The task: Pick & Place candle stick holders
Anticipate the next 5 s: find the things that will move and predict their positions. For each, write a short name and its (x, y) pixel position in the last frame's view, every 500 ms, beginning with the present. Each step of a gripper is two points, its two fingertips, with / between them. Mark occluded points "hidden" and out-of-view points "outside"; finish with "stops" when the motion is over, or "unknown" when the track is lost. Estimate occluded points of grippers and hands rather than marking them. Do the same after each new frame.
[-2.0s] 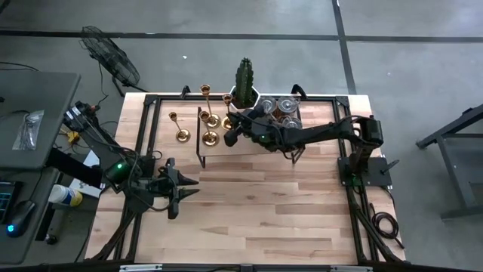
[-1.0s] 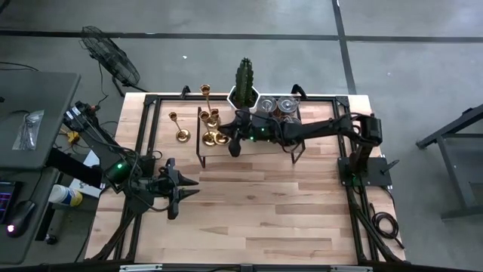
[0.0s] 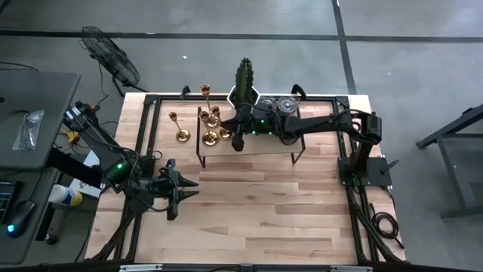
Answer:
robot's left gripper: (198, 185)/(199, 191) (198, 185)/(199, 191) (198, 185)/(199, 191) (198, 185)/(199, 191) (198, 186)/(199, 192) (197, 184)/(198, 190) (196, 176)/(197, 182) (195, 167)/(197, 172) (186, 152)/(188, 157) (162, 126)/(162, 127) (164, 130)/(164, 131)
robot's right gripper: (220, 124)/(220, 124) (221, 121)/(221, 120) (221, 120)/(222, 119) (220, 123)/(222, 119) (221, 124)/(226, 114) (234, 130)/(238, 119) (256, 146)/(258, 136) (278, 182)/(273, 174) (291, 200)/(285, 192) (273, 168)/(276, 158) (265, 156)/(271, 148)

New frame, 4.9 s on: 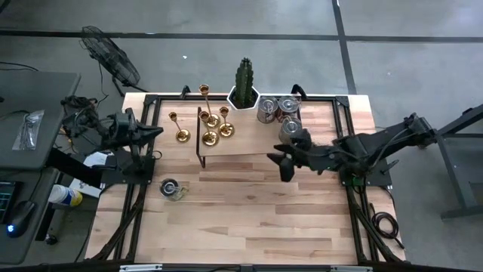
robot's left gripper: (163, 129)/(164, 129) (151, 108)/(155, 119) (166, 135)/(168, 147) (204, 161)/(206, 172) (173, 123)/(180, 130) (168, 110)/(176, 116) stops
robot's right gripper: (268, 154)/(274, 147) (266, 164)/(273, 157) (273, 164)/(280, 157) (274, 165)/(280, 156) (281, 167)/(287, 158) stops

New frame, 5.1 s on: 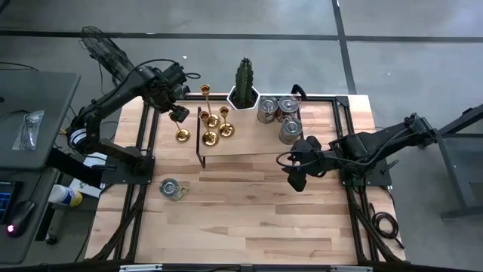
medium gold candlestick holder: (180, 128) (180, 128) (180, 128) (180, 128) (180, 128) (180, 128) (179, 128) (178, 126) (179, 120) (182, 108) (186, 90)
robot's left gripper: (166, 111)/(178, 118) (166, 115)/(176, 121) (169, 113)/(179, 119) (169, 114)/(178, 119) (169, 113)/(178, 119) (170, 114)/(177, 118) (171, 115)/(176, 118) (169, 115)/(174, 118) (166, 110)/(171, 113) (169, 95)/(174, 98) (163, 80)/(169, 83)

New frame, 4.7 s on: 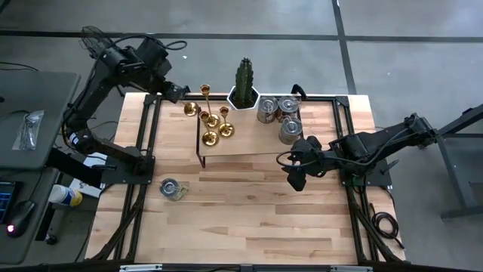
medium gold candlestick holder: (183, 103) (188, 81) (192, 59) (210, 66) (221, 90) (226, 119) (228, 134) stops
robot's left gripper: (168, 91)/(173, 93) (160, 72)/(166, 75) (160, 49)/(165, 52) (174, 47)/(178, 51) (200, 75)/(201, 81) (211, 104)/(212, 111) (215, 118)/(217, 124) (217, 117)/(219, 124) (221, 119)/(224, 126) stops

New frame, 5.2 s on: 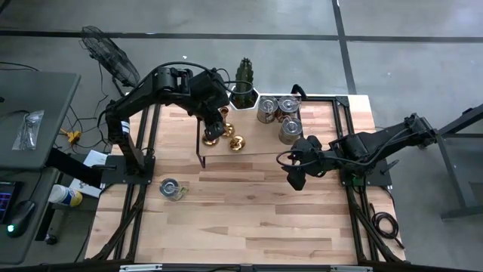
robot's right gripper: (282, 168)/(287, 158) (282, 168)/(287, 158) (282, 168)/(287, 158) (273, 169)/(278, 159) (262, 163)/(267, 152) (238, 145)/(244, 135) (225, 139)/(230, 129) (226, 132)/(228, 128) stops

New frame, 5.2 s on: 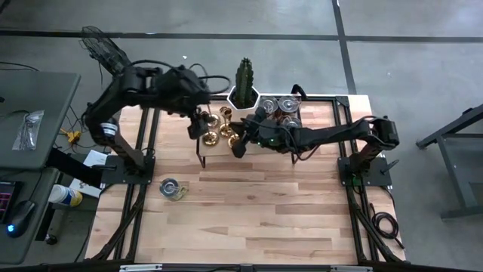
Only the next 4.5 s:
short gold candlestick holder: (226, 123) (226, 123) (226, 123) (226, 117) stops
robot's left gripper: (209, 103)/(214, 118) (202, 97)/(208, 112) stops

